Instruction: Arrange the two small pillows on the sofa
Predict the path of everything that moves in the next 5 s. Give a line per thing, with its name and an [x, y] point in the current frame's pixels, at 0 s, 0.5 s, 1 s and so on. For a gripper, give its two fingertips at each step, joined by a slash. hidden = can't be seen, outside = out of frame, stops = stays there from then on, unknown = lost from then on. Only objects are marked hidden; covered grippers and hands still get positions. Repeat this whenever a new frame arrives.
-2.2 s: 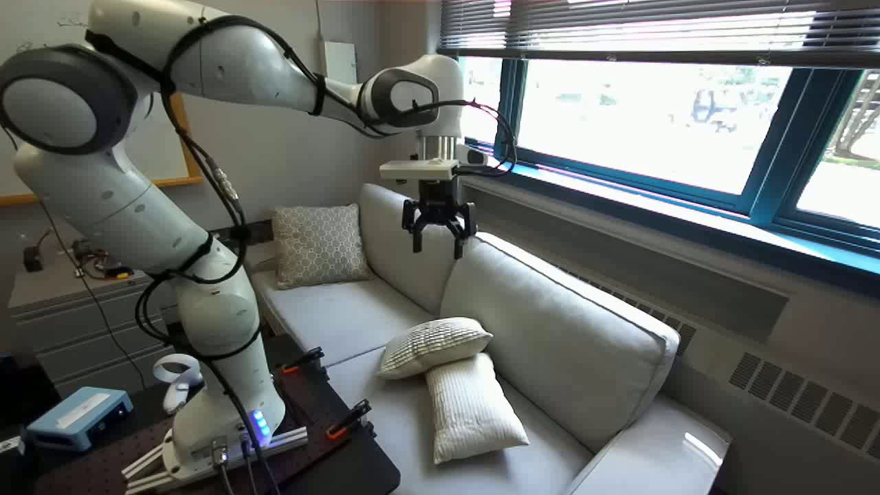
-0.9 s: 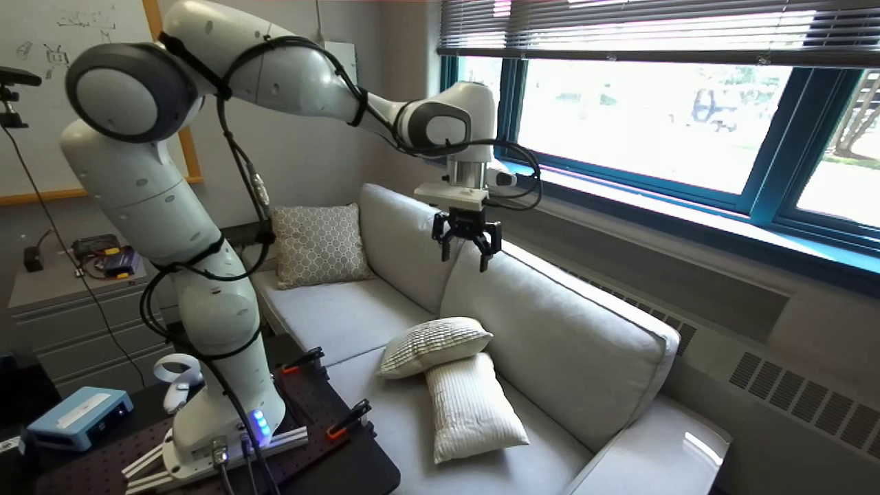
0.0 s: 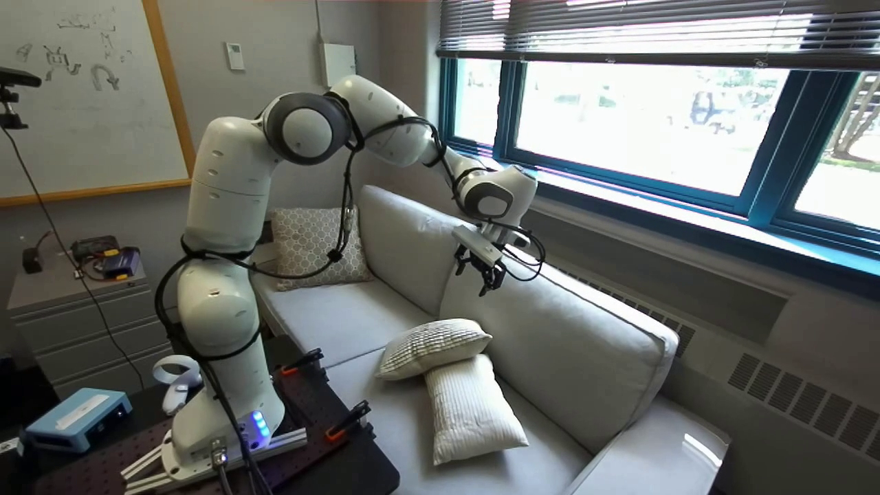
gripper: [482, 294]/[460, 275] [493, 298]/[468, 283] [497, 321]/[472, 307] [486, 348]/[464, 331] [484, 355]/[463, 337] [494, 359]/[474, 341] [491, 394]/[474, 372] [488, 402]/[472, 380] [495, 398]/[477, 378] [499, 390]/[477, 377] [483, 396]/[461, 382]

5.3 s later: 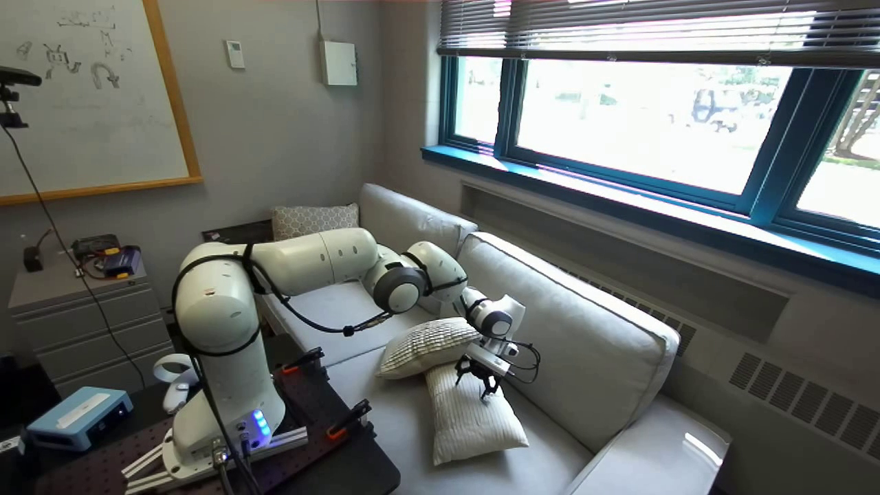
gripper: [481, 399]/[459, 384] [483, 398]/[461, 384] [493, 400]/[470, 387] [506, 395]/[482, 385] [492, 391]/[468, 382] [482, 397]/[458, 387] [475, 399]/[459, 393] [465, 397]/[462, 396] [463, 389]/[462, 389] [475, 378]/[474, 378] [486, 382]/[485, 381]

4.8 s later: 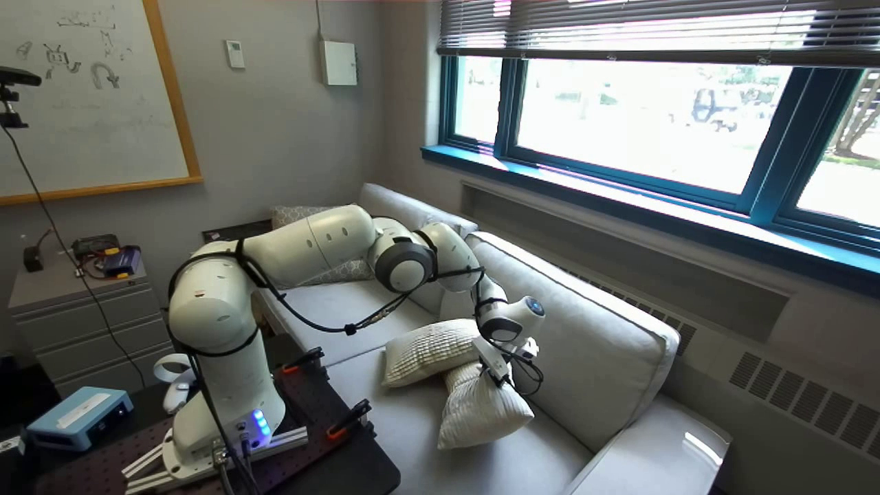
small white pleated pillow: [484, 401] [488, 414] [493, 421] [499, 417] [508, 419] [523, 415] [531, 421] [537, 437] [542, 444] [540, 449] [541, 453]
gripper: [483, 378]/[482, 377] [487, 392]/[486, 391] [485, 401]/[485, 400] [486, 393]/[486, 392] [495, 395]/[494, 394] [520, 389]/[520, 388] [528, 396]/[527, 396] [536, 415]/[536, 414] [542, 421]/[542, 420] [532, 429]/[532, 428] [542, 446]/[539, 438]

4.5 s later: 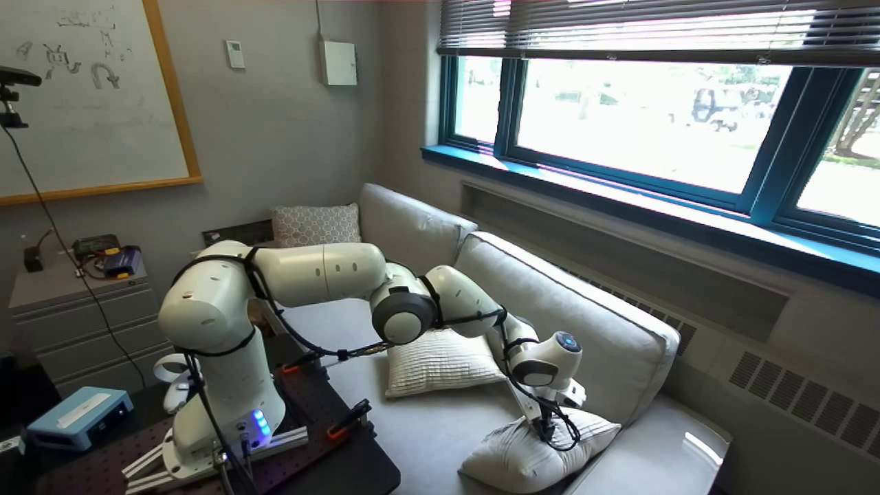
gripper: [533, 430]/[532, 429] [543, 446]/[540, 438] [565, 447]/[554, 421] [581, 433]/[568, 402] [549, 371]/[533, 347] [527, 357]/[511, 335] [529, 363]/[513, 340] [519, 360]/[508, 337] [485, 345]/[480, 324] [460, 340]/[455, 321] [450, 345]/[443, 328]

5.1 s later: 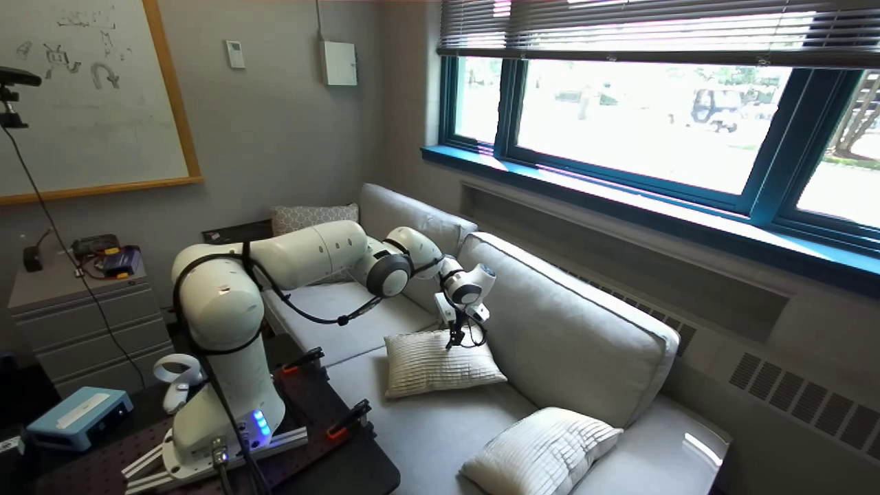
small white pleated pillow: [440, 362] [440, 362] [440, 362] [440, 363] [441, 363] [443, 363] [445, 361] [448, 355] [451, 350] [460, 333] [498, 308]
gripper: [448, 347]/[442, 330] [452, 348]/[446, 331] [454, 355]/[449, 336] [433, 355]/[430, 338] [433, 358]/[431, 347] [435, 357]/[434, 354] [441, 348]/[441, 347] [456, 338]/[456, 337] [455, 337]/[456, 336] [457, 310]/[458, 309] [477, 281]/[478, 280]

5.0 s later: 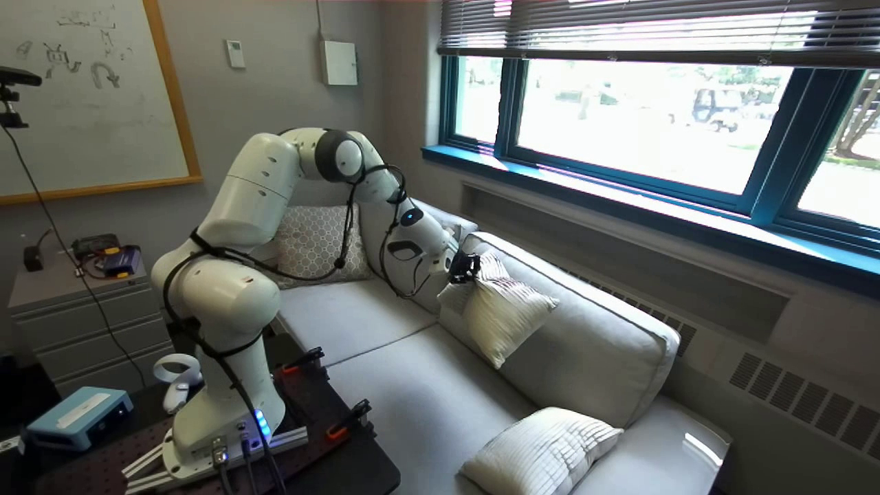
small white pleated pillow: [498, 308] [483, 348] [443, 415] [456, 425] [490, 424] [505, 378] [506, 374] [500, 394] [493, 410] [494, 412] [489, 417]
gripper: [477, 281]/[478, 280] [477, 305]/[479, 304] [453, 365]/[454, 365] [472, 378]/[474, 378] [496, 384]/[498, 384] [512, 337]/[514, 337] [518, 330]/[520, 330] [511, 362]/[512, 363] [502, 380]/[503, 380] [513, 377]/[515, 377] [506, 378]/[508, 378]

